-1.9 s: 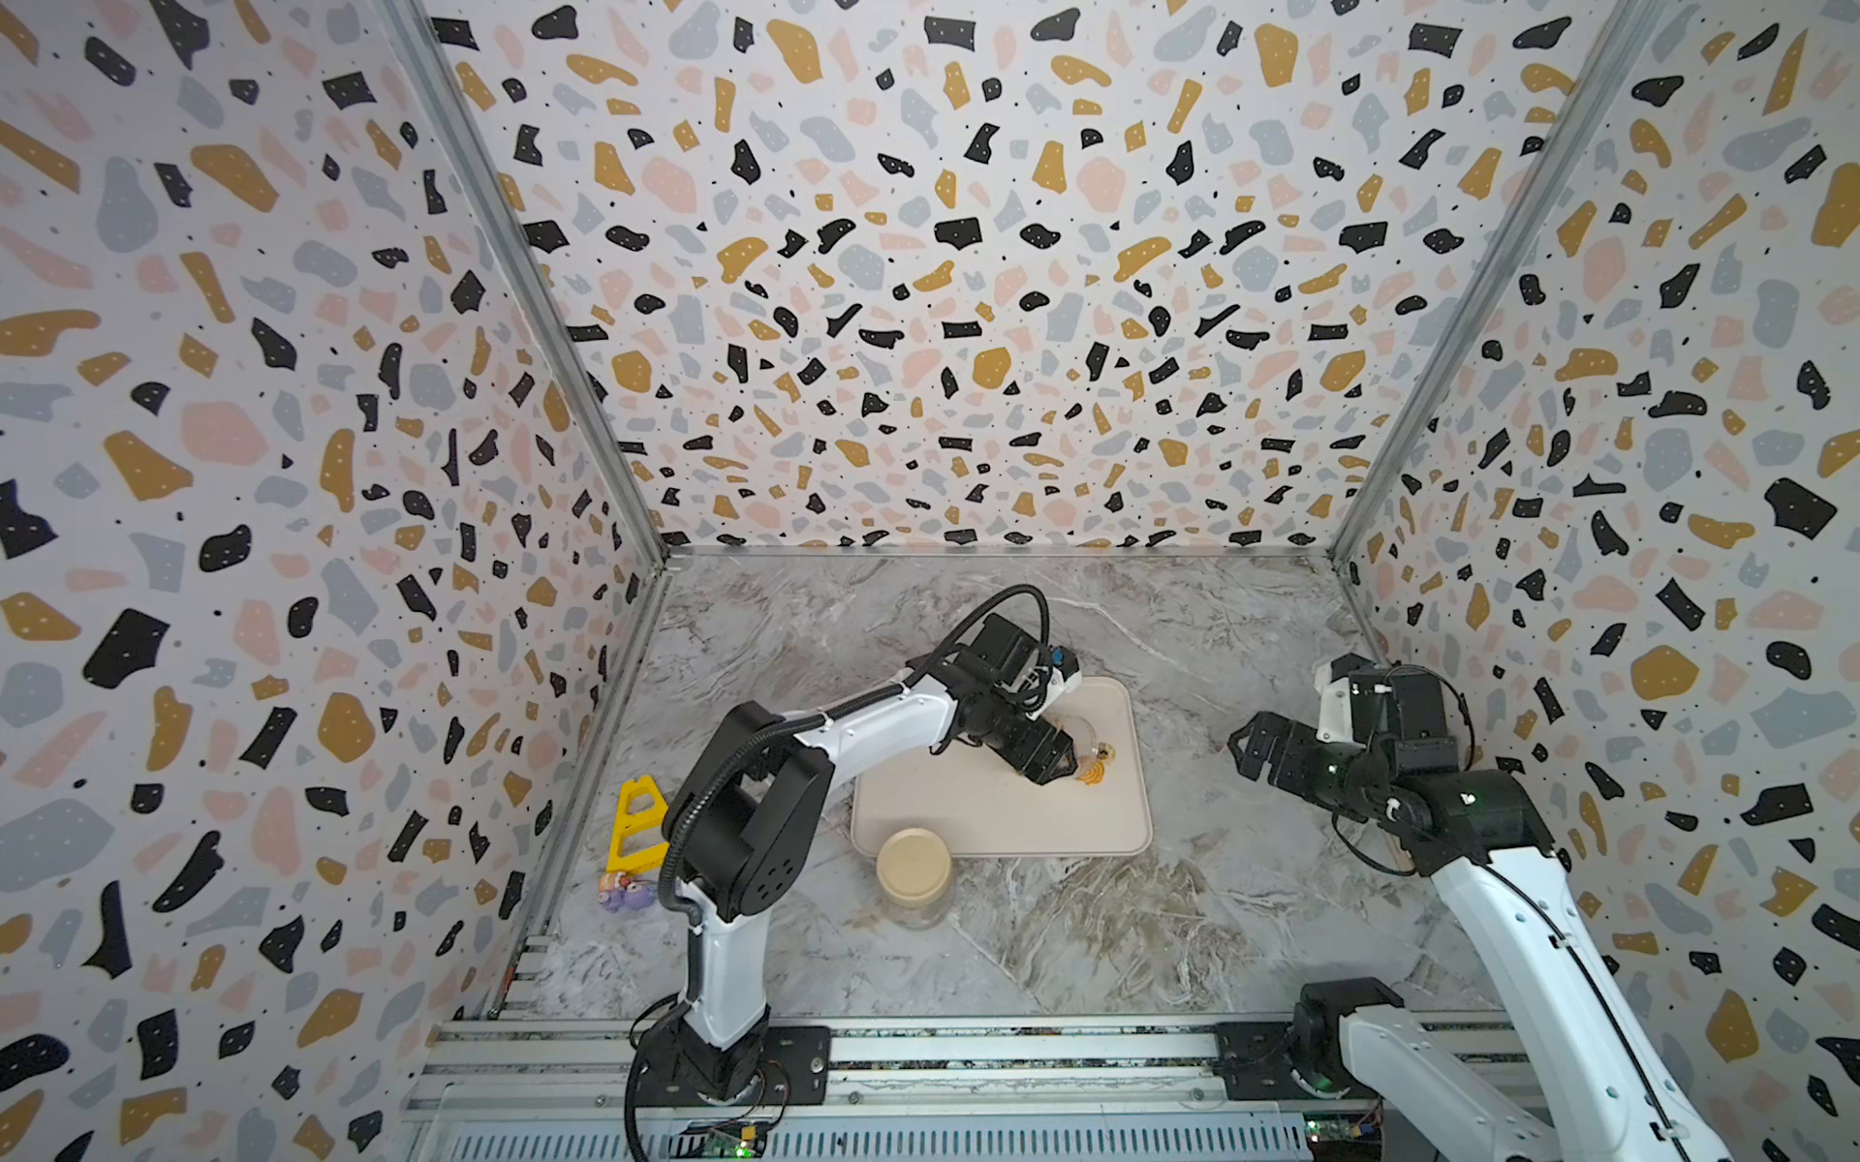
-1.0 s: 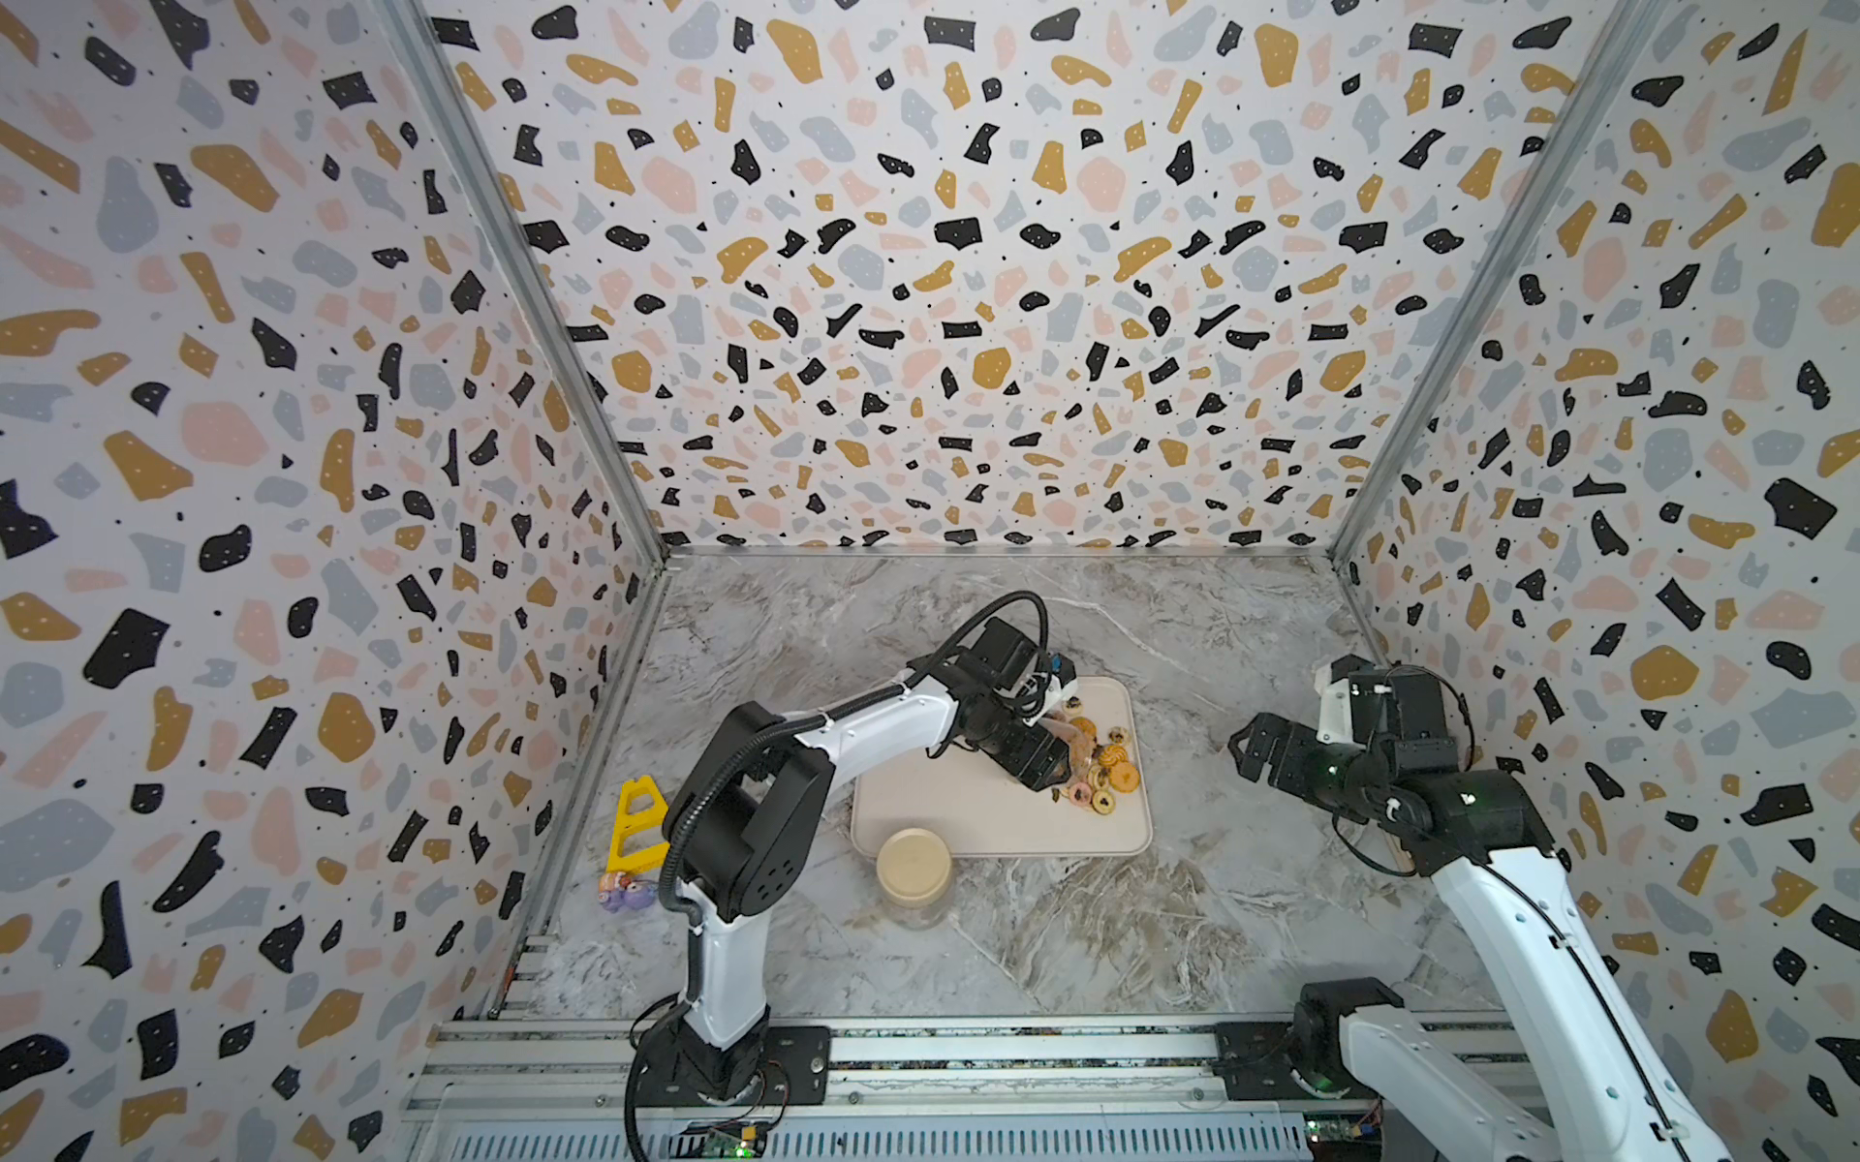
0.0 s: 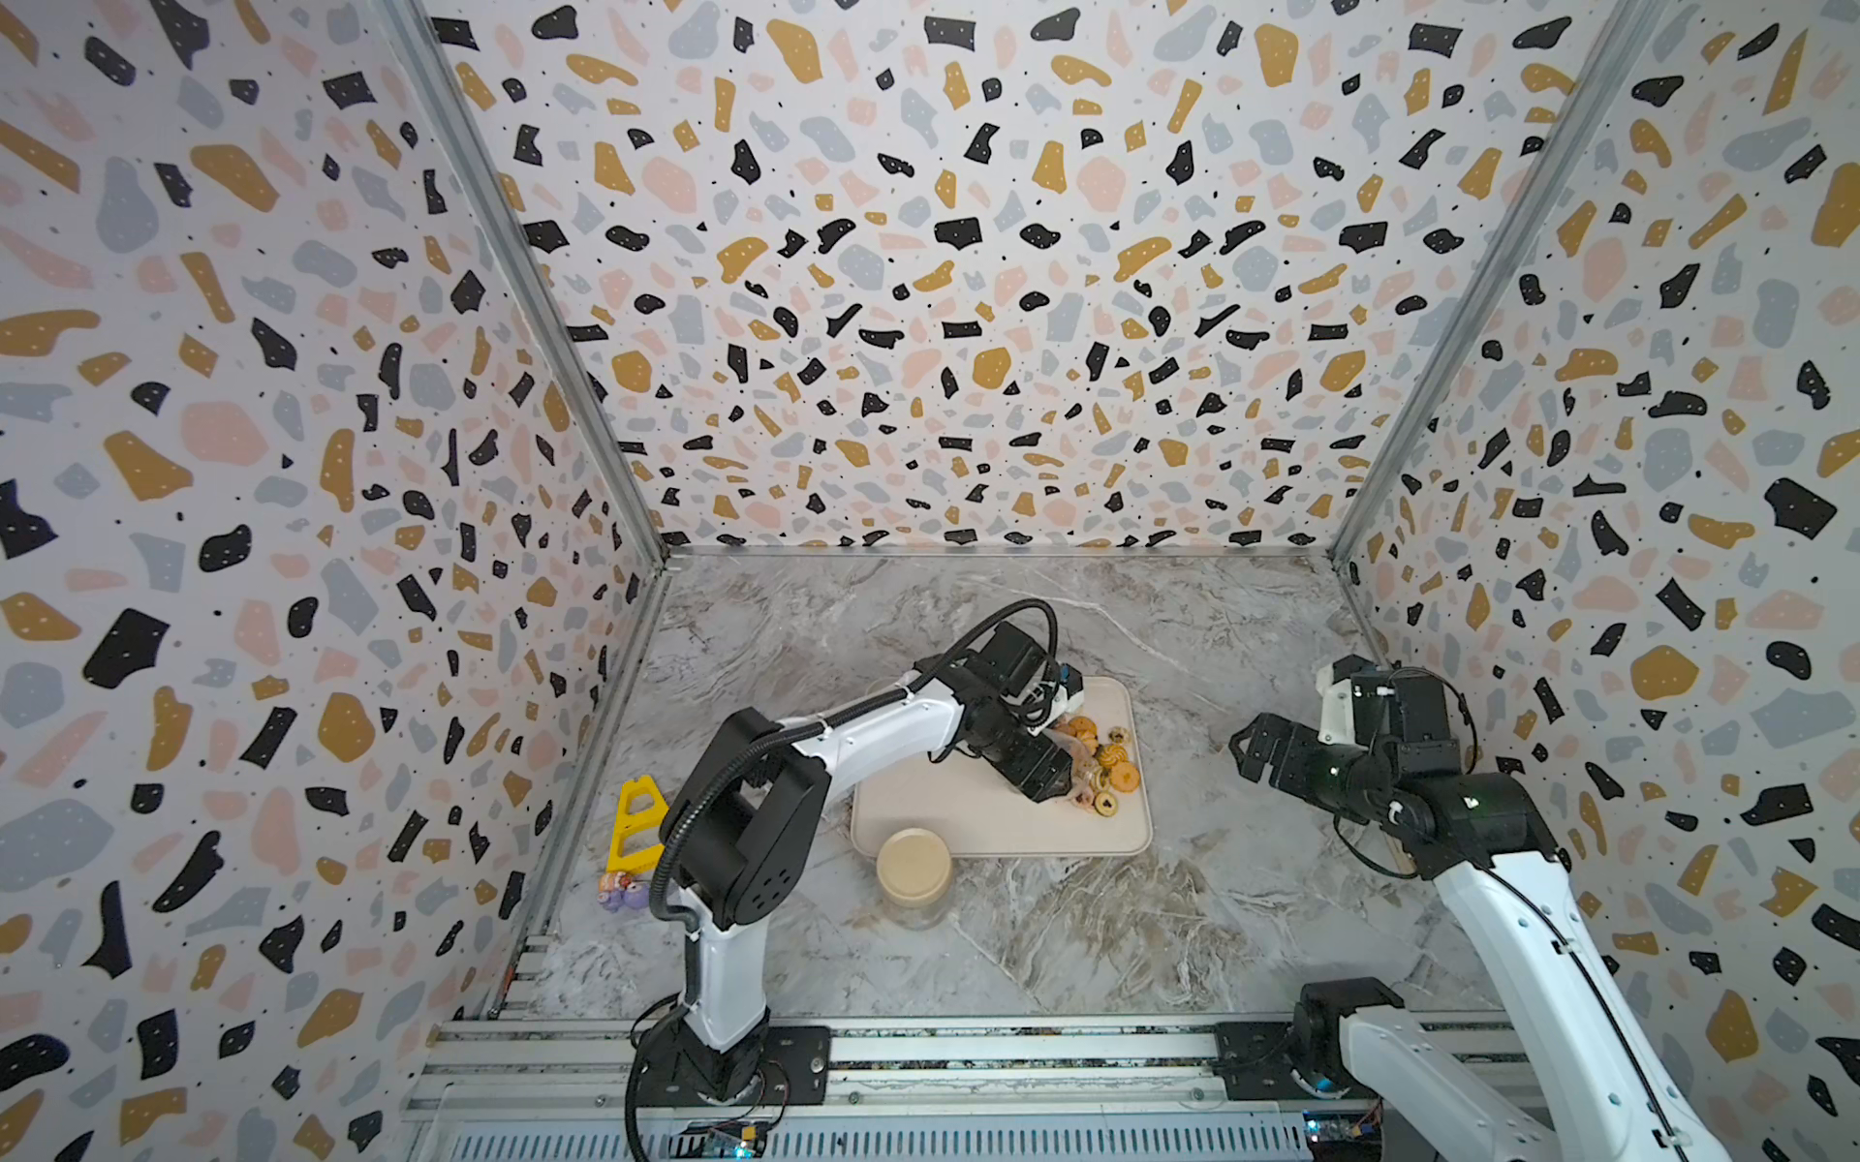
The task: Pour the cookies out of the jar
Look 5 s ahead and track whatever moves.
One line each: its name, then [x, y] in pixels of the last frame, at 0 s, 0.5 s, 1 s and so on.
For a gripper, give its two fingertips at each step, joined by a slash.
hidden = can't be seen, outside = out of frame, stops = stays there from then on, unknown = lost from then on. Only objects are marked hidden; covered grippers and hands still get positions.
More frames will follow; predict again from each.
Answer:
clear lidless plastic jar: [1067, 755] [1069, 744] [1067, 732] [1069, 753] [1069, 728] [1069, 734] [1053, 731] [1045, 725] stops
robot's left gripper: [1028, 758]/[1069, 793] [1036, 744]/[1077, 782] [1033, 732]/[1074, 774] [1032, 747]/[1074, 787] [1038, 719]/[1082, 763] [1036, 726]/[1084, 764] [1040, 715]/[1085, 750] [1048, 692]/[1088, 730] stops
robot's right gripper: [1232, 742]/[1304, 771] [1232, 737]/[1304, 766] [1226, 736]/[1296, 767] [1226, 735]/[1296, 766] [1226, 736]/[1296, 767] [1193, 712]/[1244, 743] [1111, 716]/[1144, 747] [1071, 701]/[1102, 735] [1044, 687]/[1073, 723] stops

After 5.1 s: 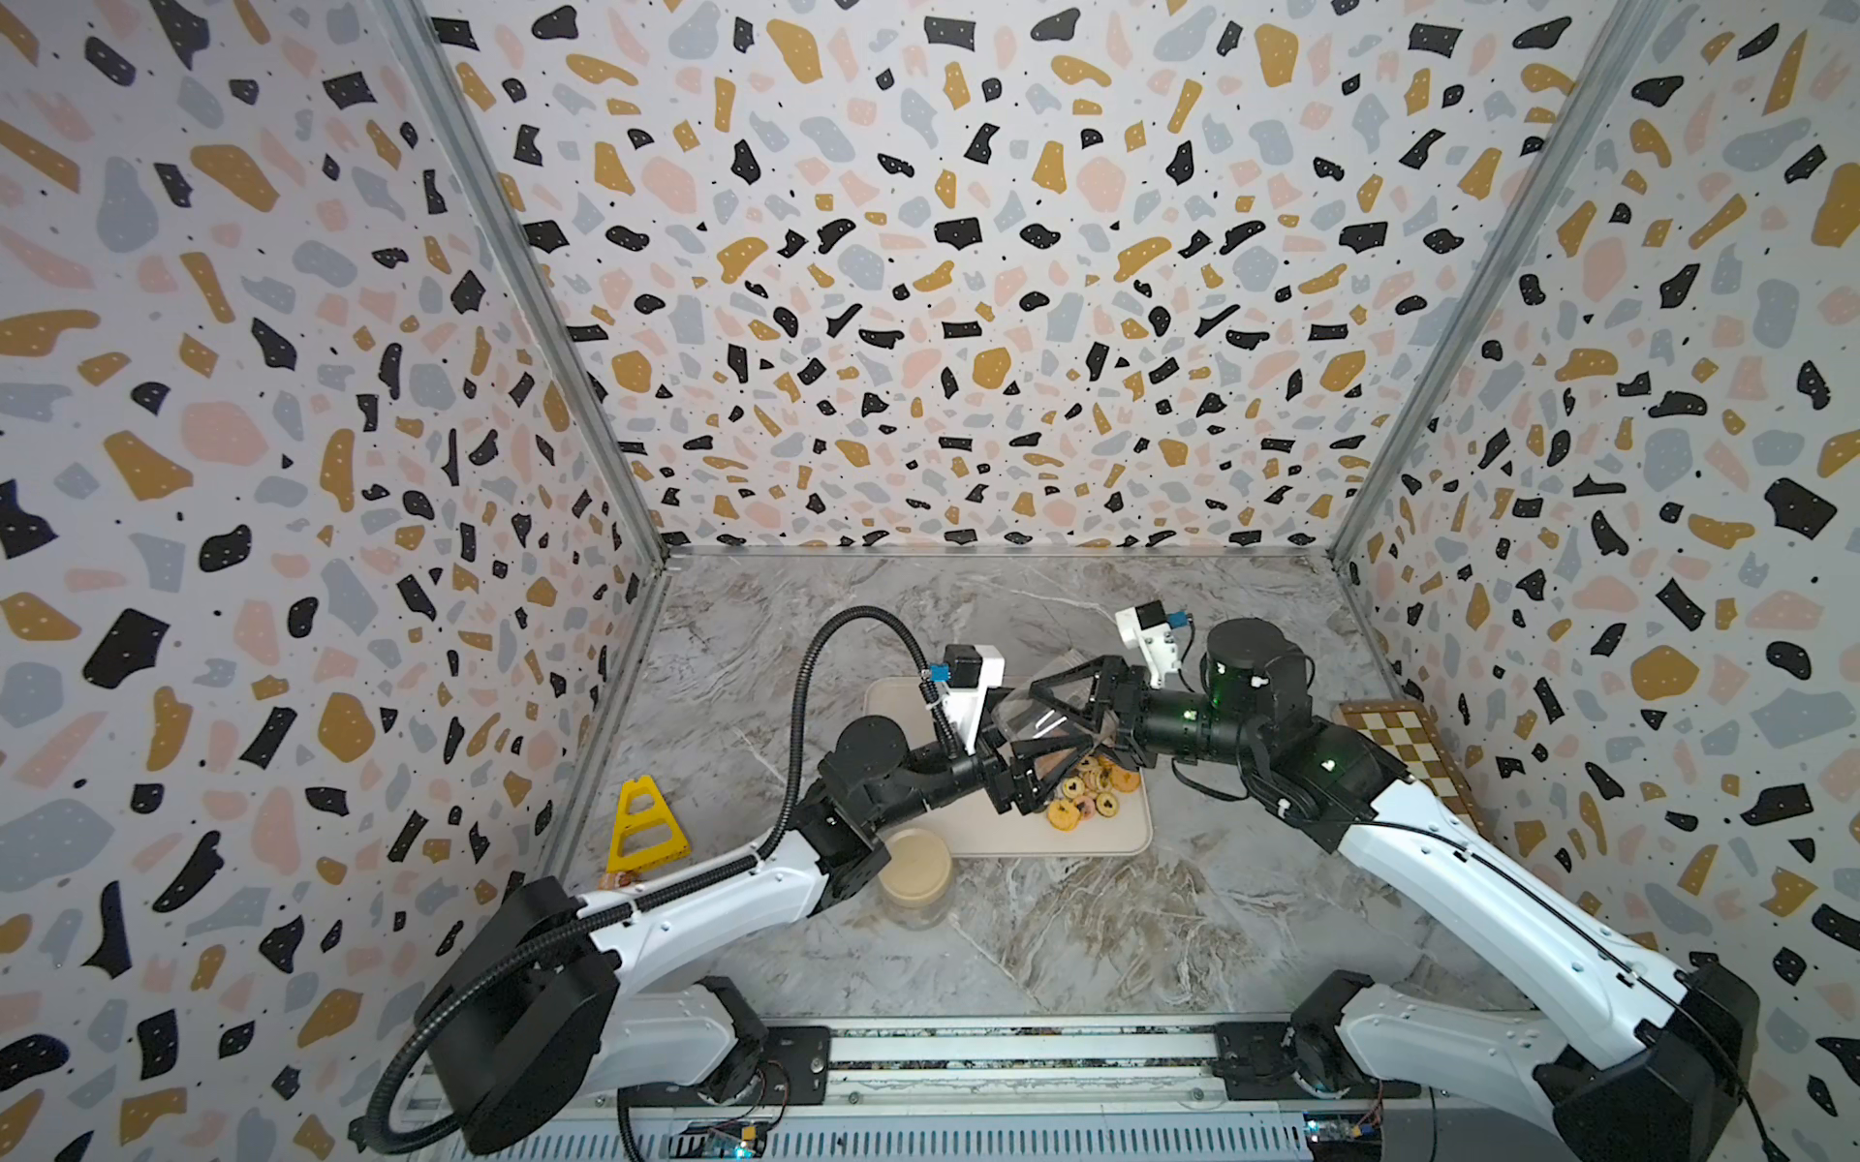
clear lidless plastic jar: [1040, 720] [1046, 718] [1192, 705] [1238, 775] hidden hidden hidden hidden [1253, 790] stops
robot's left gripper: [1055, 701]/[1089, 744] [1037, 707]/[1084, 757] [914, 714]/[983, 758] [826, 781]/[903, 808] [829, 798]/[905, 823] [824, 803]/[901, 822] [811, 807]/[891, 820] [798, 810]/[882, 818] [767, 829]/[833, 785] [758, 849]/[815, 792] [758, 855]/[814, 798]
robot's right gripper: [1034, 687]/[1060, 719] [1043, 685]/[1073, 716] [1162, 686]/[1215, 716] [1211, 767]/[1274, 799] [1225, 788]/[1287, 822] [1212, 786]/[1284, 823] [1219, 781]/[1296, 817] [1169, 756]/[1258, 775] [955, 894]/[1033, 850] [881, 905]/[954, 854] [875, 890]/[946, 844]

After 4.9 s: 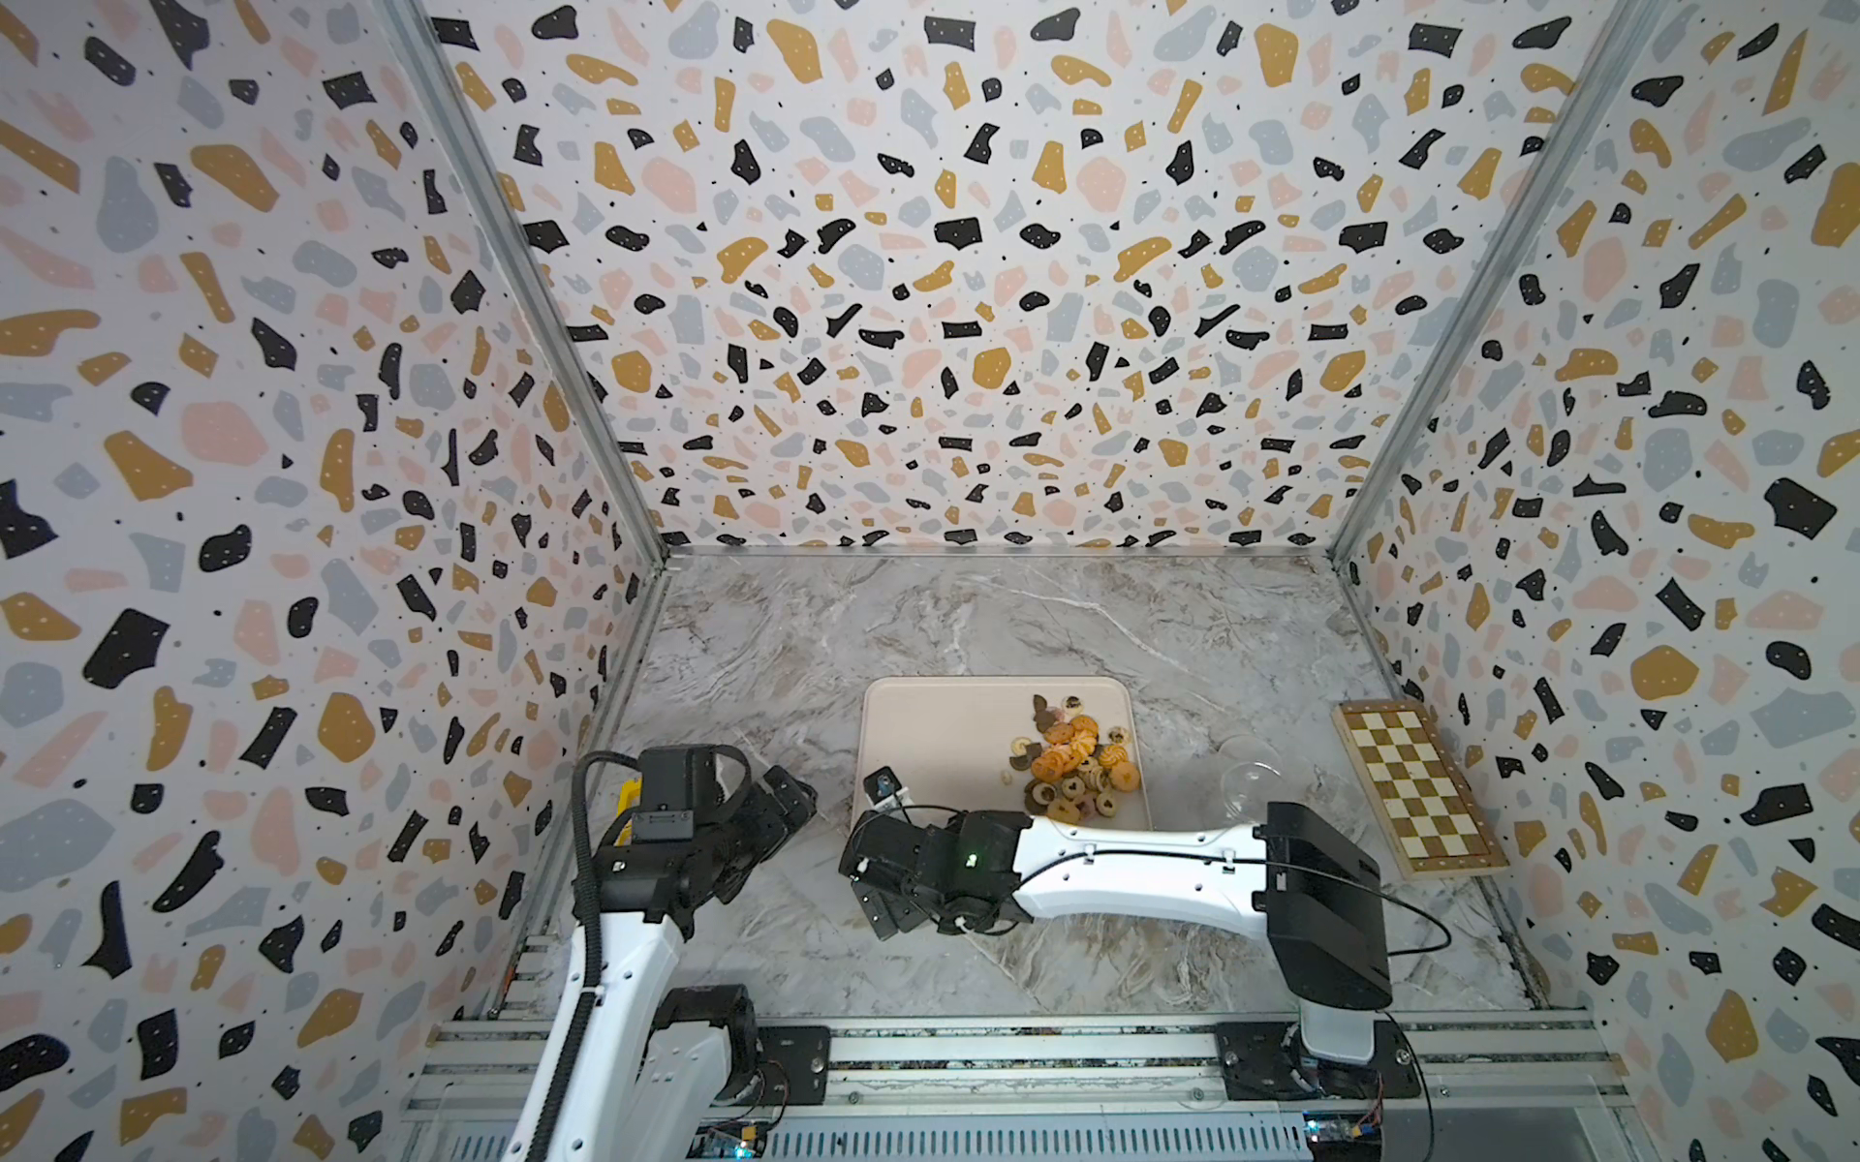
clear jar of cookies: hidden hidden hidden [996, 807] [1081, 752] [1055, 784] [1026, 796] [1016, 786] stops
beige round jar lid: hidden hidden hidden [1013, 792] [1113, 729] [1093, 758] [1064, 767] [1058, 757] [1055, 758] [1055, 770] [1055, 781]
robot's left gripper: [757, 853]/[813, 796] [758, 854]/[815, 797] [767, 843]/[820, 790] [876, 772]/[908, 759] [1001, 779]/[1037, 840] [1031, 751]/[1066, 840] [1032, 753]/[1067, 845] [1014, 746]/[1051, 838] [1018, 733]/[1053, 822] [1018, 731]/[1049, 808] [1016, 752]/[1044, 831]
robot's right gripper: [874, 890]/[946, 843] [877, 879]/[940, 842] [899, 878]/[964, 843] [1027, 723]/[1091, 723] [1076, 720]/[1114, 731] [1051, 760]/[1084, 770] [1017, 771]/[1049, 782] [1011, 756]/[1034, 770] [1007, 746]/[1025, 762] stops

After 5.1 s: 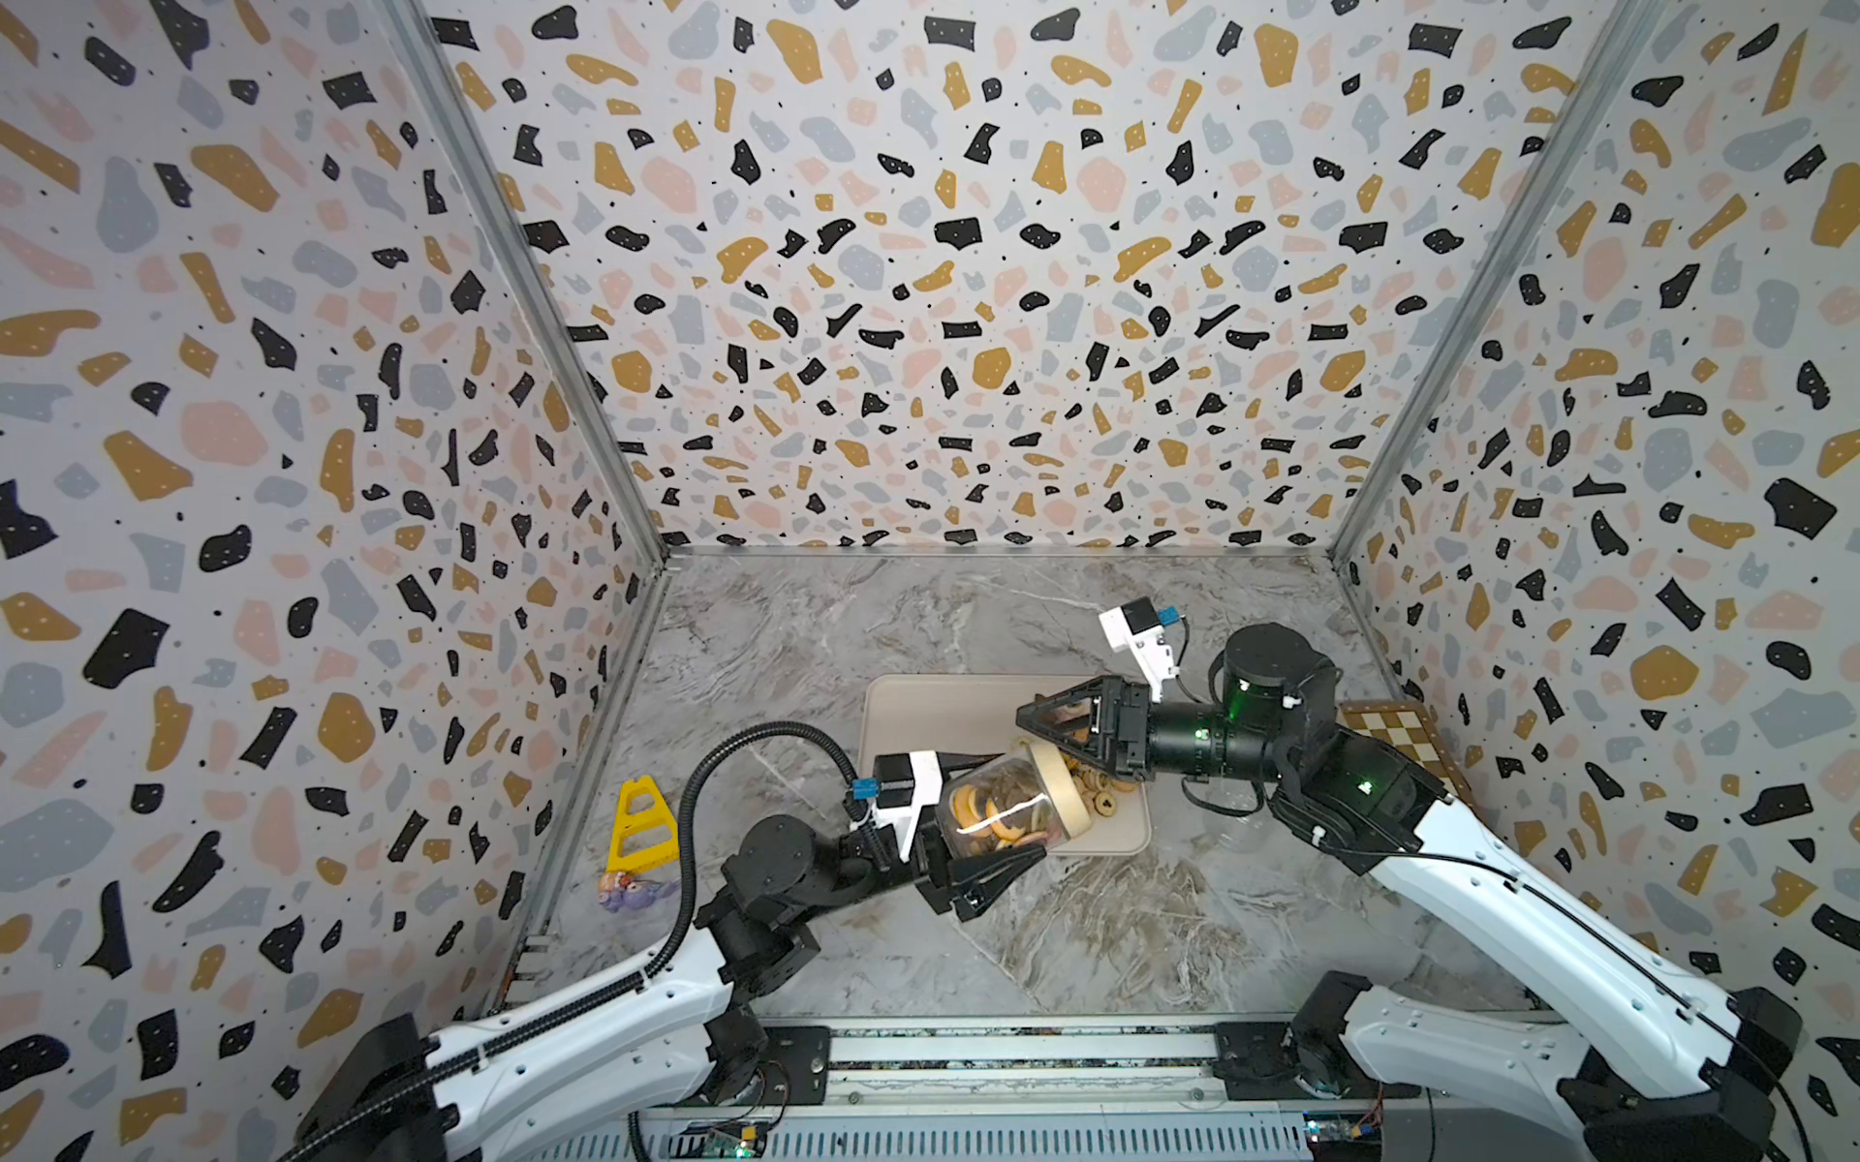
clear jar of cookies: [1008, 796] [981, 791] [965, 784] [965, 784] [959, 786] [955, 787] [950, 785] [945, 781] [937, 764] [910, 761] [947, 771]
beige round jar lid: [1055, 784] [1020, 774] [1001, 764] [1003, 764] [999, 764] [996, 764] [991, 761] [985, 755] [975, 737] [947, 726] [986, 745]
robot's left gripper: [1013, 764]/[1040, 843] [966, 755]/[1009, 826] [953, 760]/[1000, 823] [956, 753]/[1002, 817] [950, 751]/[996, 816] [948, 751]/[995, 818] [948, 750]/[994, 817] [941, 744]/[989, 811] [933, 730]/[980, 790] [918, 722]/[949, 783] [939, 733]/[986, 800]
robot's right gripper: [1018, 718]/[1042, 737] [1052, 707]/[1090, 734] [1040, 687]/[1079, 721] [1005, 705]/[1045, 754] [970, 718]/[1016, 765] [972, 726]/[1016, 771] [954, 737]/[996, 776] [950, 725]/[988, 761] [938, 712]/[977, 736] [919, 718]/[952, 710] [992, 664]/[1041, 697]

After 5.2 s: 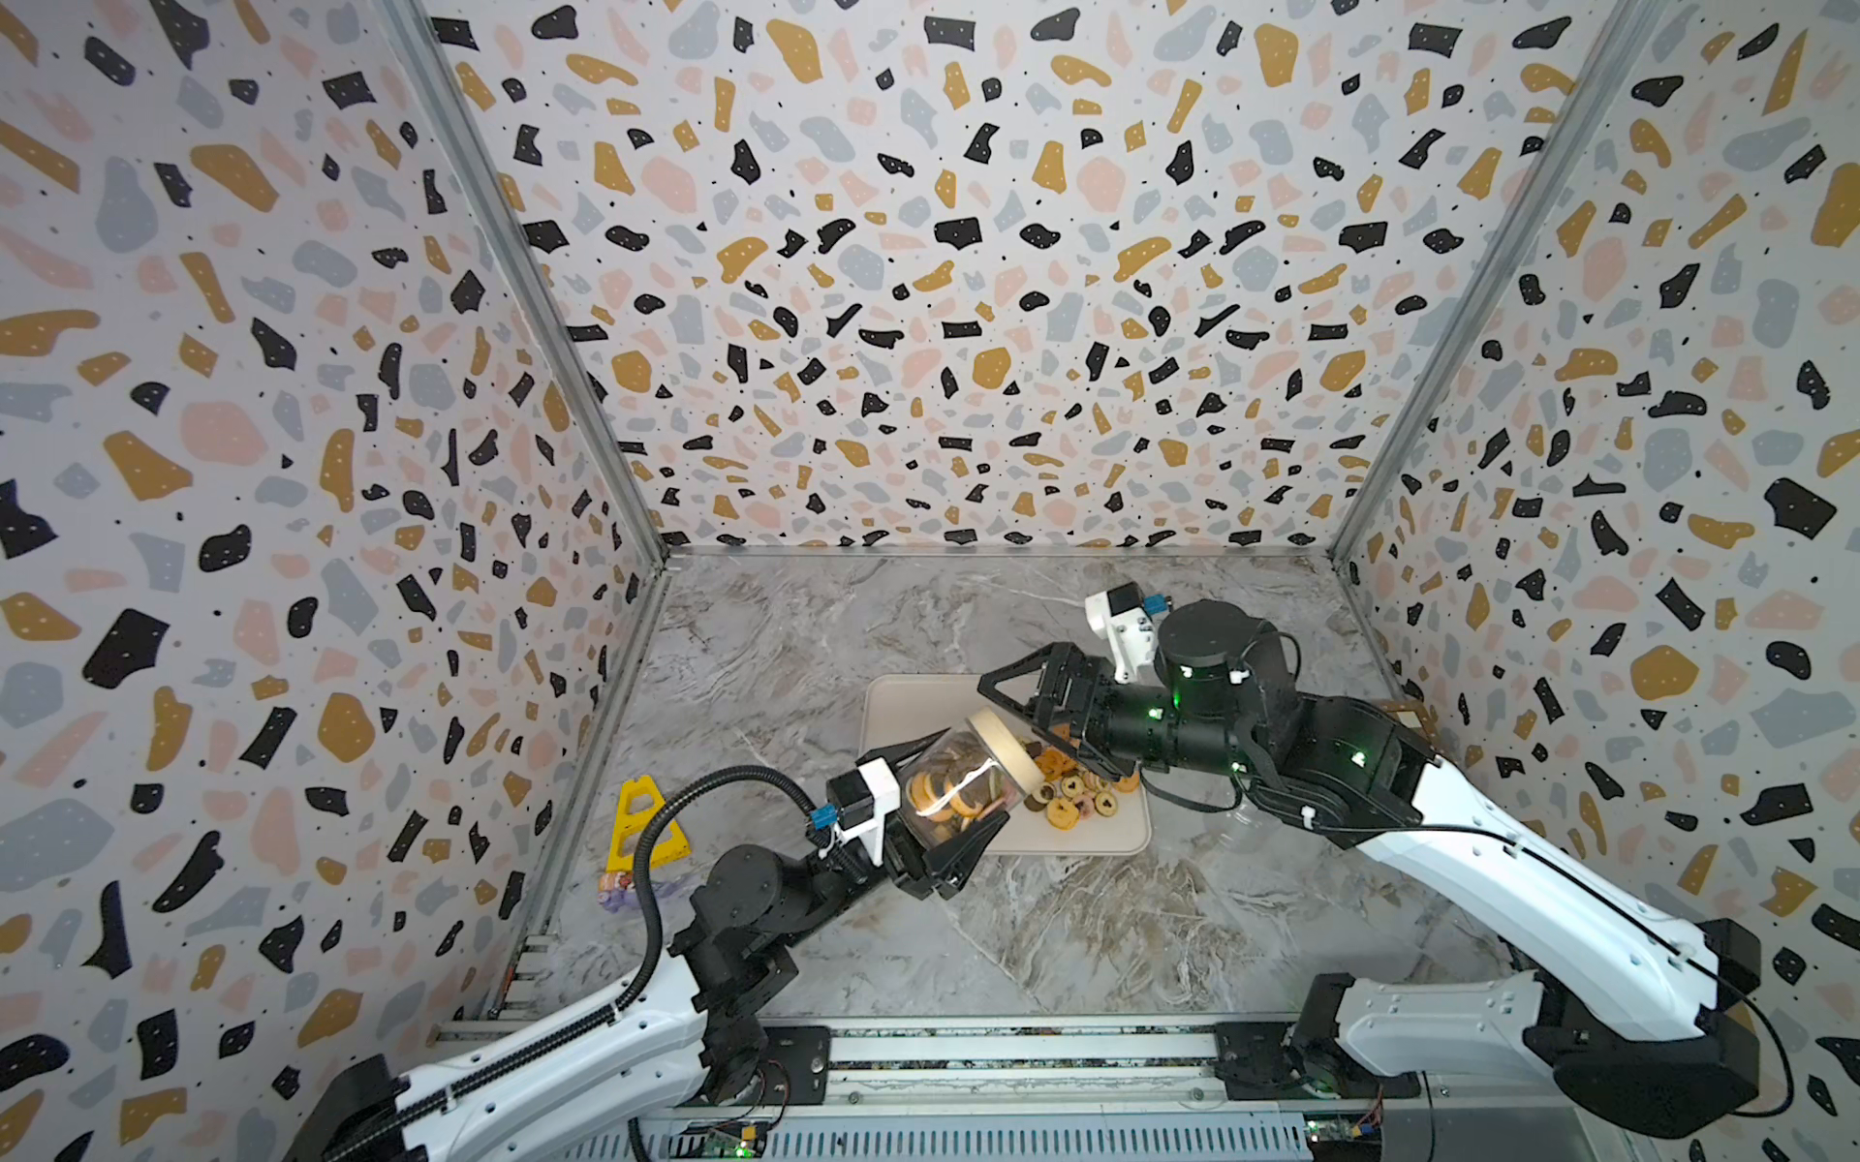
clear jar of cookies: [965, 776] [968, 774] [965, 769] [935, 758] [900, 751] [922, 758] [965, 777] [974, 777] [970, 773] [955, 761] [924, 752]
beige round jar lid: [1006, 752] [1009, 751] [1005, 744] [976, 727] [940, 719] [960, 730] [1004, 752] [1014, 754] [1011, 749] [996, 734] [965, 713]
robot's left gripper: [955, 737]/[1002, 808] [967, 738]/[1014, 809] [958, 727]/[1009, 797] [936, 715]/[983, 778] [901, 715]/[934, 781] [915, 728]/[960, 793] [955, 740]/[1003, 813] [957, 735]/[1008, 806] [955, 728]/[1007, 797] [950, 723]/[1004, 790] [924, 712]/[973, 772]
robot's right gripper: [982, 684]/[1032, 724] [988, 711]/[1039, 762] [970, 716]/[1013, 763] [942, 709]/[982, 730] [904, 702]/[946, 694] [974, 658]/[1024, 683] [976, 702]/[1030, 753] [976, 707]/[1027, 762] [975, 714]/[1021, 765] [971, 713]/[1013, 756] [941, 705]/[985, 715]

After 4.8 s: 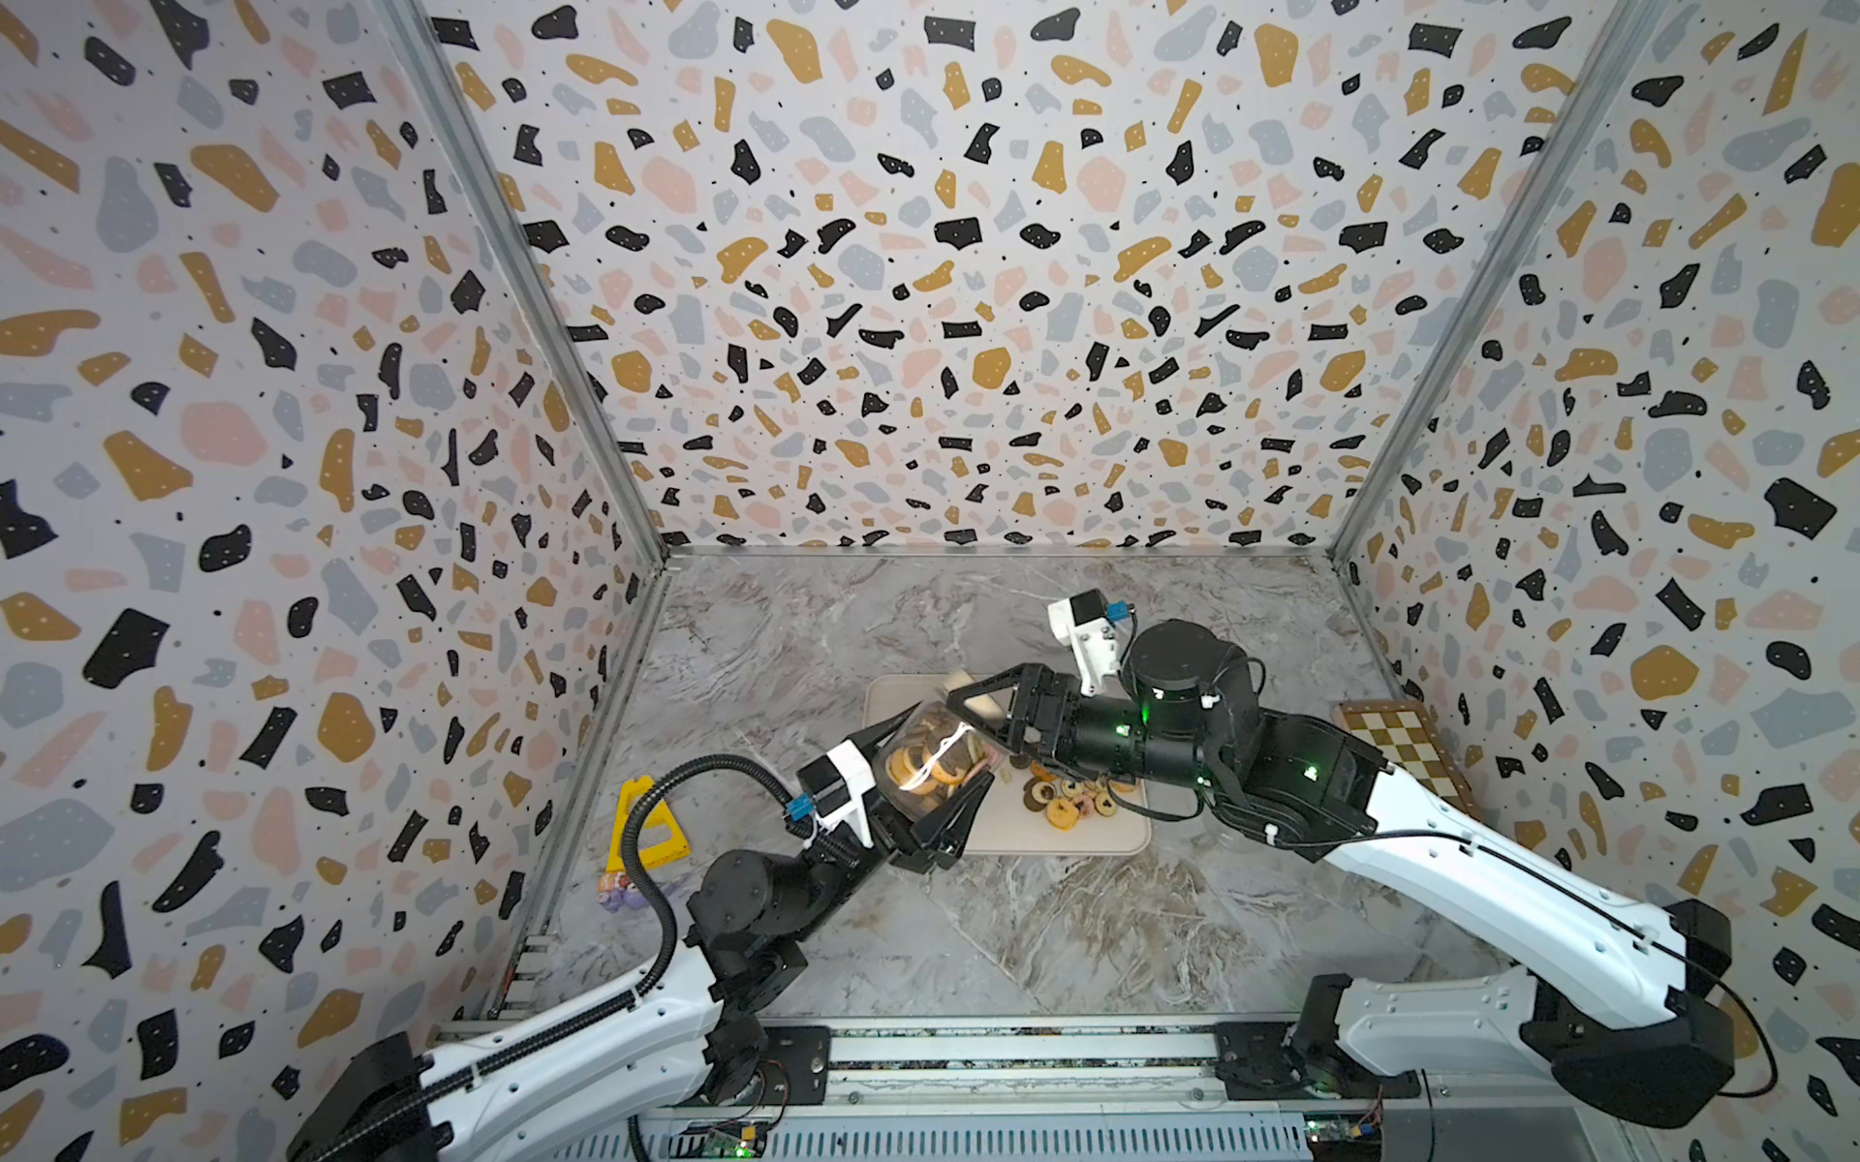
clear jar of cookies: [939, 749] [906, 758] [879, 766] [865, 770] [897, 761] [894, 759] [888, 762] [881, 766] [874, 776] [888, 769] [886, 758]
beige round jar lid: [979, 718] [971, 705] [1018, 737] [1076, 810] [1091, 909] [1095, 930] stops
robot's left gripper: [933, 711]/[987, 772] [908, 725]/[946, 785] [885, 732]/[918, 788] [876, 736]/[917, 789] [897, 730]/[938, 781] [890, 729]/[931, 781] [884, 727]/[925, 780] [878, 737]/[921, 784] [878, 751]/[924, 796] [875, 750]/[925, 784] [881, 747]/[932, 773]
robot's right gripper: [949, 703]/[992, 727] [928, 726]/[969, 713] [974, 698]/[1016, 677] [1044, 852]/[1108, 834] [1066, 927]/[1134, 915] [1065, 939]/[1132, 929] [1059, 950]/[1136, 936] [1079, 837]/[1159, 837] [1118, 778]/[1194, 787] stops

